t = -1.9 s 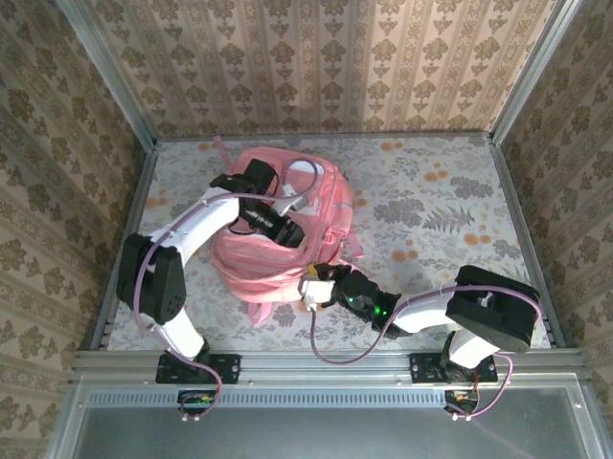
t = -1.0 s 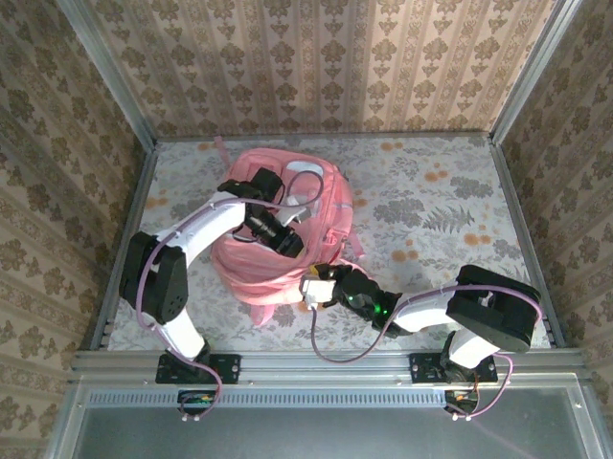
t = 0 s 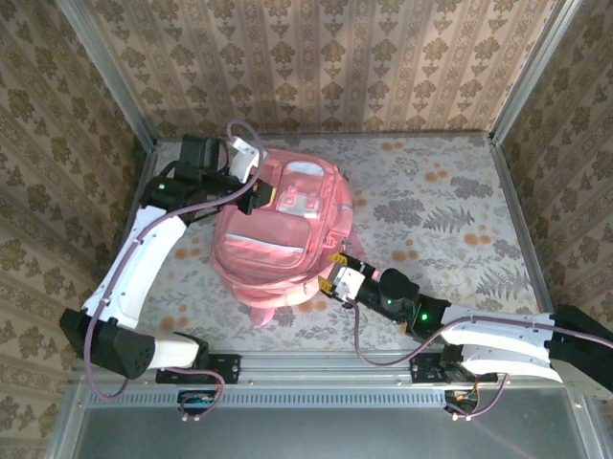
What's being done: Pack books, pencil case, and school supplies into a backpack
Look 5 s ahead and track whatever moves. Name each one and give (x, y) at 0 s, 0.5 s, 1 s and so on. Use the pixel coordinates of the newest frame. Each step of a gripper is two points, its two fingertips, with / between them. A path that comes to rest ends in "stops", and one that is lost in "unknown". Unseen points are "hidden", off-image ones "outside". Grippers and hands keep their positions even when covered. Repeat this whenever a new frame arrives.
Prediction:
pink backpack: (282, 227) (282, 227) (282, 227) (282, 227) (281, 226) (279, 224) (275, 219) (277, 216) (283, 213) stops
left gripper: (262, 205)/(275, 190) (276, 236)/(285, 224) (240, 244)/(269, 222) (253, 255)/(276, 234) (261, 255)/(272, 246) (250, 241)/(257, 234) (244, 216)/(250, 211) (248, 209)/(254, 203) (255, 204)/(261, 198) (259, 202)/(264, 196) (251, 212)/(258, 203)
right gripper: (319, 281)/(334, 255) (343, 247)/(354, 240) (355, 241)/(363, 230) (364, 243)/(370, 231) (365, 241)/(372, 228) (355, 242)/(363, 232) (318, 266)/(327, 251) (286, 290)/(296, 272) (281, 286)/(291, 270) (285, 274)/(292, 264) (285, 268)/(290, 261)

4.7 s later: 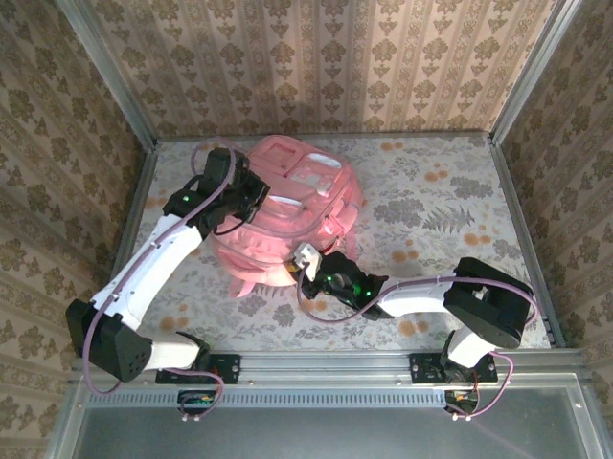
pink backpack: (285, 211) (284, 211) (282, 211) (280, 211) (279, 211) (278, 211) (277, 211) (277, 211) (279, 212) (304, 222) (319, 228)
left gripper: (259, 202)/(264, 196) (246, 220)/(254, 208) (233, 237)/(243, 220) (224, 254)/(236, 233) (236, 268)/(245, 252) (238, 269)/(246, 258) (236, 264)/(242, 256) (236, 264)/(241, 256) (234, 274)/(249, 251) (263, 258)/(273, 241) (268, 240)/(274, 228)
right gripper: (287, 268)/(293, 260) (283, 269)/(288, 261) (278, 270)/(283, 261) (274, 271)/(278, 262) (269, 272)/(272, 263) (270, 271)/(272, 262) (283, 266)/(286, 258) (306, 256)/(308, 249) (319, 251)/(321, 243) (355, 243)/(357, 236) (377, 238)/(380, 229)

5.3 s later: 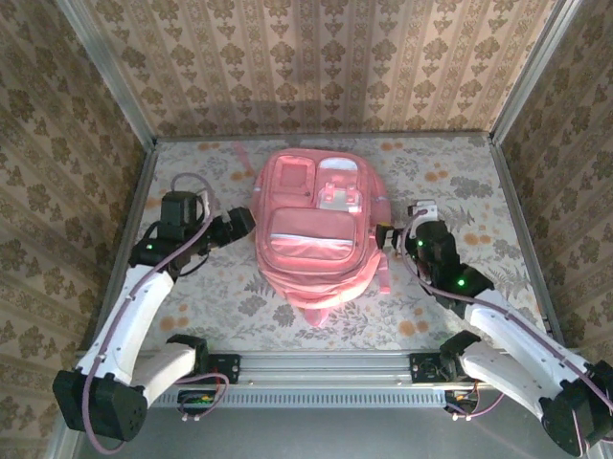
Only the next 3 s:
left gripper: (249, 228)/(253, 216) (224, 233)/(221, 218) (229, 233)/(227, 219) (234, 233)/(232, 220) (233, 231)/(233, 219) (230, 229)/(229, 217) (227, 228)/(226, 215)
right gripper: (377, 235)/(381, 225) (406, 206)/(464, 209) (407, 210)/(463, 211) (407, 214)/(462, 213) stops

